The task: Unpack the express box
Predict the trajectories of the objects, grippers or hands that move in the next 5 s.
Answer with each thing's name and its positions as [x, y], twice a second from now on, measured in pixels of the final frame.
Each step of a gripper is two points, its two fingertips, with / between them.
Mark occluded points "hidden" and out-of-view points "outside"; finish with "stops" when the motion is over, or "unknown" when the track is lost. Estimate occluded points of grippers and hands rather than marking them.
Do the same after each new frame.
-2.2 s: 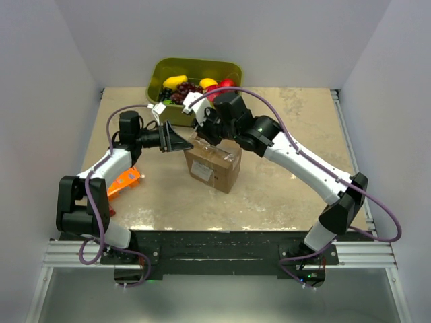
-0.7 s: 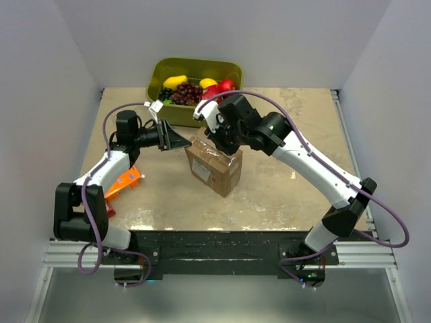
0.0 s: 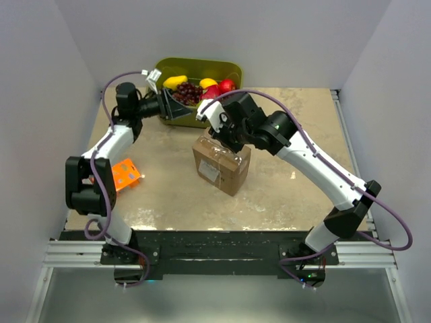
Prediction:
taped cardboard box: [222, 161] [223, 161] [221, 161] [222, 157] [222, 157] [222, 157] [222, 157] [222, 157] [225, 156] [231, 151] [232, 149]
yellow utility knife: hidden hidden [218, 139] [222, 135] [227, 130] [224, 129] [223, 130] [227, 134] [234, 133] [241, 129] [243, 128]
robot's left gripper: [189, 110]/[193, 111] [215, 116]/[218, 118] [205, 132]/[209, 135] [200, 132]/[203, 135] [201, 131]/[204, 134] [201, 132]/[204, 134] [201, 132]/[204, 134] [201, 132]/[204, 134] [203, 132]/[205, 135] [201, 118]/[207, 129] [230, 142]/[228, 162]
robot's right gripper: [224, 143]/[226, 139] [218, 135]/[219, 131] [216, 135]/[218, 131] [220, 132]/[221, 128] [226, 129]/[227, 126] [223, 129]/[224, 125] [223, 132]/[223, 128] [226, 134]/[227, 130] [234, 133]/[234, 129] [240, 131]/[240, 127] [241, 130]/[241, 127]

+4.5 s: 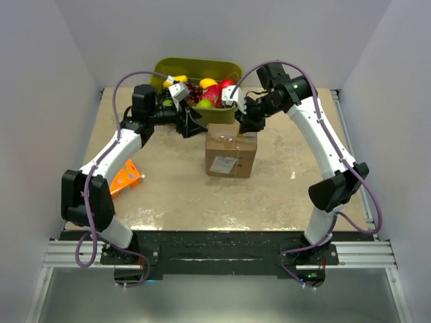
taped cardboard box: [231, 151] [232, 149] [234, 147] [239, 145] [244, 145] [249, 145] [250, 145] [249, 145] [248, 145] [246, 143] [244, 144]
yellow utility knife: [241, 129] [243, 128] [245, 127] [249, 127] [261, 132] [278, 140] [285, 133] hidden hidden hidden hidden
robot's left gripper: [202, 116]/[208, 129] [229, 142]/[228, 161] [228, 139]/[227, 153] [230, 137]/[230, 147] [233, 135]/[233, 143] [238, 136]/[238, 141] [238, 135]/[239, 148] [186, 91]/[197, 99] [185, 132]/[194, 138] [190, 133]/[199, 141] [208, 131]/[216, 140]
robot's right gripper: [240, 131]/[240, 127] [241, 130]/[241, 127] [244, 128]/[244, 125] [247, 129]/[248, 126] [254, 125]/[256, 122] [277, 137]/[280, 134] [286, 128]/[289, 125] [288, 132]/[291, 130] [251, 121]/[255, 119] [264, 107]/[267, 105] [291, 128]/[294, 126]

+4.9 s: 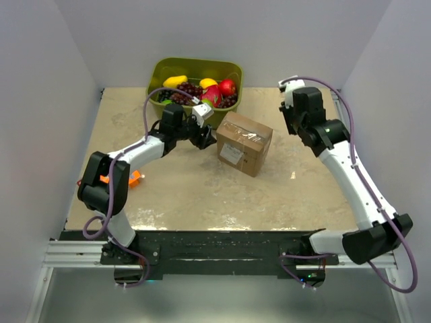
taped cardboard box: [244, 144] [237, 145] [232, 145] stops
yellow utility knife: hidden hidden hidden [290, 92] [282, 101] [274, 111] [270, 114] [267, 116] stops
robot's left gripper: [208, 131]/[216, 140] [207, 142]/[214, 152] [188, 136]/[195, 152] [224, 97]/[232, 114] [231, 117]/[237, 129] [232, 120]/[237, 131] stops
robot's right gripper: [292, 121]/[296, 120] [267, 131]/[270, 130] [281, 120]/[284, 119] [292, 89]/[296, 90] [280, 110]/[282, 111] [278, 109]/[280, 110] [273, 111]/[275, 112] [271, 113]/[272, 115] stops

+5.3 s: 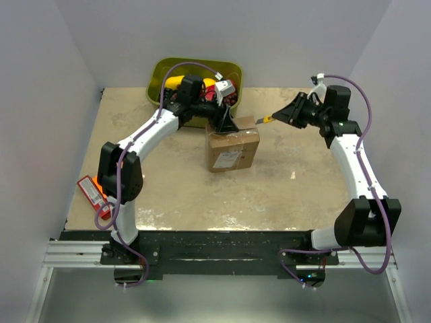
taped cardboard box: [232, 144] [232, 144] [232, 144] [231, 144] [231, 145] [231, 146] [226, 142] [223, 137] stops
yellow utility knife: [271, 118] [271, 121] [272, 127] [276, 124] [278, 118] [271, 125] [256, 135] [246, 126] hidden hidden hidden
robot's left gripper: [233, 120]/[238, 128] [232, 119]/[237, 127] [232, 119]/[237, 126] [232, 120]/[237, 128] [229, 119]/[235, 126] [224, 90]/[231, 100] [191, 133]/[198, 140] [199, 144]/[202, 155] [197, 138]/[201, 144] [208, 149]/[211, 159] [189, 94]/[196, 105]
robot's right gripper: [273, 117]/[275, 117] [273, 119]/[275, 120] [275, 124]/[277, 125] [278, 126]/[281, 126] [283, 110]/[286, 110] [271, 124]/[274, 123] [255, 135]/[258, 133] [241, 118]/[244, 117] [243, 114]/[246, 113] [214, 110]/[217, 108] [262, 100]/[265, 98]

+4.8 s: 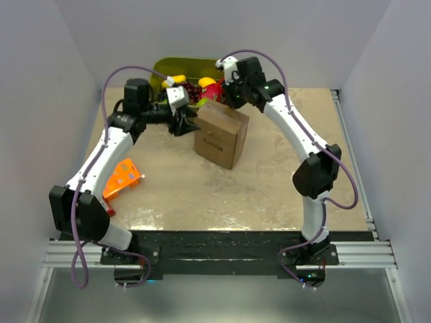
taped cardboard box: [222, 135] [220, 136] [217, 135] [207, 132] [206, 131] [208, 134] [207, 140] stops
yellow utility knife: hidden [267, 120] [246, 131] [236, 127] [234, 125] [236, 122] hidden hidden [253, 94] [242, 100] [241, 101]
robot's left gripper: [198, 116]/[201, 127] [176, 104]/[185, 110] [189, 132]/[196, 139] [192, 140]/[197, 149] [163, 108]/[172, 113] [179, 131]/[187, 137] [164, 128]/[172, 137] [179, 95]/[188, 109] [194, 101]/[202, 111] [196, 107]/[204, 116] [197, 107]/[204, 115]
robot's right gripper: [228, 102]/[231, 100] [268, 114]/[271, 112] [243, 126]/[246, 124] [232, 122]/[235, 120] [232, 122]/[234, 120] [234, 118]/[237, 116] [234, 117]/[237, 115] [277, 82]/[280, 82] [256, 91]/[258, 92] [245, 98]/[247, 99] [244, 102]/[246, 103]

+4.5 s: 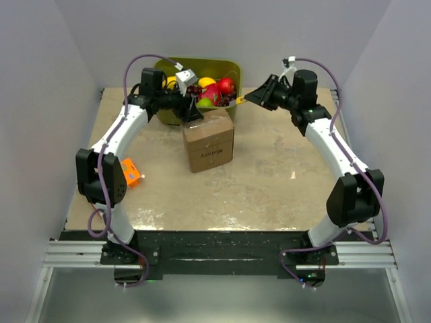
taped cardboard box: [207, 140] [207, 140] [207, 140] [207, 140] [207, 140] [207, 140] [208, 141] [206, 142] [201, 141] [195, 141] [193, 141]
yellow utility knife: [242, 100] [241, 101] [240, 102] [238, 103] [239, 104] [240, 104] [242, 107] [241, 107] [238, 103] [234, 99] [232, 96]
robot's left gripper: [196, 107]/[203, 116] [197, 107]/[204, 115] [197, 107]/[204, 116] [198, 108]/[204, 116] [202, 111]/[205, 115] [204, 112]/[204, 112] [205, 113]/[205, 113] [205, 113]/[205, 113] [204, 112]/[204, 112] [198, 107]/[206, 115] [189, 106]/[200, 114]
robot's right gripper: [246, 97]/[248, 98] [244, 102]/[246, 103] [244, 99]/[246, 99] [241, 100]/[243, 101] [241, 101]/[243, 101] [243, 102]/[245, 103] [244, 104]/[247, 105] [245, 109]/[248, 109] [246, 112]/[249, 113] [225, 100]/[227, 100] [241, 86]/[243, 87]

